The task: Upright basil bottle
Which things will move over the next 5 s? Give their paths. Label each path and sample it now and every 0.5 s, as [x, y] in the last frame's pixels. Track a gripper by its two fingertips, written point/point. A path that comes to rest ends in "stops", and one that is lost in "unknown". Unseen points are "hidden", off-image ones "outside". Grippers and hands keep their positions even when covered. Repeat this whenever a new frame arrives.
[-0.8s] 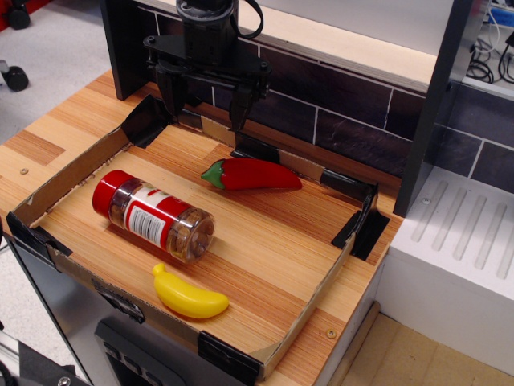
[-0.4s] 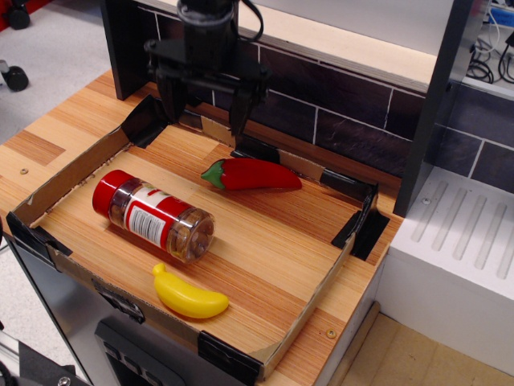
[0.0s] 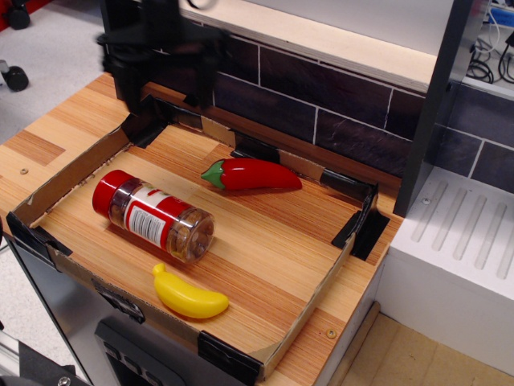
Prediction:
basil bottle with red cap: [153, 216] [153, 216] [153, 216] [153, 216] [149, 221] [153, 220] [156, 220] [157, 189] [134, 161] [123, 162] [124, 166]
black robot gripper: [134, 112]/[205, 109] [102, 137]/[160, 121] [94, 169]/[147, 144] [86, 201]/[134, 166] [84, 220]/[125, 180] [88, 228]/[130, 189] [92, 233]/[134, 195] [92, 187]/[138, 150] [81, 151]/[136, 117] [79, 144]/[140, 115] [81, 102]/[143, 77]

